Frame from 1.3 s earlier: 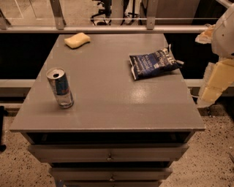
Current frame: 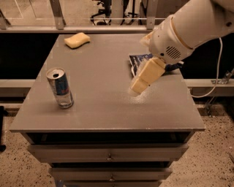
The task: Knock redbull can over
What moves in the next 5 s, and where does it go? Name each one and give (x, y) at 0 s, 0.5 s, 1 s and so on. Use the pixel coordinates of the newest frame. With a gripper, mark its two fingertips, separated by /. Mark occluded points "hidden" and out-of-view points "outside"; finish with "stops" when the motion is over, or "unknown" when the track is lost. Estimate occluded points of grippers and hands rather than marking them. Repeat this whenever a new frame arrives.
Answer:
blue and silver Red Bull can: (60, 88) (60, 88) (60, 88) (60, 88) (60, 88) (60, 88) (63, 86) (71, 81) (84, 74) (94, 67) (96, 67)
robot gripper: (132, 93)/(141, 42) (124, 96)/(135, 46) (116, 98)/(130, 50) (88, 96)/(108, 53) (67, 99)/(89, 58) (50, 103)/(71, 68) (49, 97)/(64, 75) (59, 88)/(67, 76) (73, 81)/(81, 70) (86, 76)/(92, 64) (90, 78)/(94, 66)

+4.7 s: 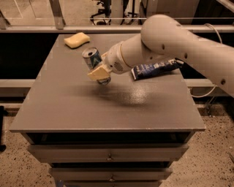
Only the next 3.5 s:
blue and silver Red Bull can: (97, 66) (95, 68) (91, 72) (86, 78) (82, 84) (78, 80) (81, 79) (81, 78)
robot gripper: (89, 76)/(94, 64) (91, 79)/(94, 67) (89, 85)/(90, 71) (86, 91)/(86, 76) (82, 98)/(81, 81) (89, 107)/(78, 72) (94, 110)/(82, 68) (104, 98)/(101, 54)

